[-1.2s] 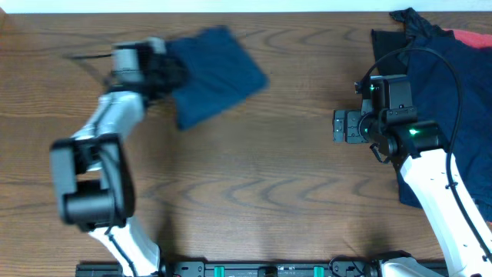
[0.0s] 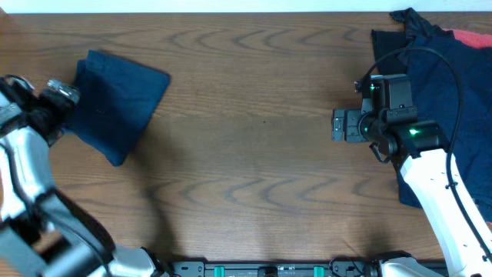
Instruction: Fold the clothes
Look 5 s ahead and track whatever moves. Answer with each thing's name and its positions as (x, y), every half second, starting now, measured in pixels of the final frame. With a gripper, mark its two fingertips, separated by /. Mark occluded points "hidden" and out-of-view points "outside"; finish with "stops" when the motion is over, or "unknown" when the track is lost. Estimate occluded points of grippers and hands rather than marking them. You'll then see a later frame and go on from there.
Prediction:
robot's left gripper: (55, 117)/(74, 88) (143, 105)/(180, 102) (130, 126)/(176, 127) (104, 159)/(157, 158) (105, 160)/(158, 160) (105, 160)/(158, 160) (105, 160)/(158, 160) (105, 160)/(158, 160) (105, 160)/(158, 160) (105, 160)/(158, 160) (106, 169)/(158, 168)
robot's right gripper: (333, 120)/(373, 119) (346, 93)/(384, 97) (372, 121)/(413, 129) (382, 149)/(429, 154) (377, 168)/(422, 174) (372, 146)/(419, 144) (364, 148)/(409, 146) (359, 154)/(402, 152) stops

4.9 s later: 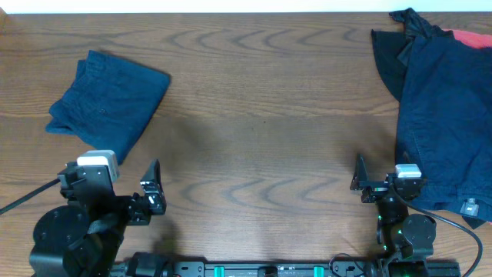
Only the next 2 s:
robot's left gripper: (106, 161)/(158, 161) (105, 180)/(151, 172) (119, 163)/(161, 157) (123, 160)/(163, 155) (123, 160)/(163, 155)

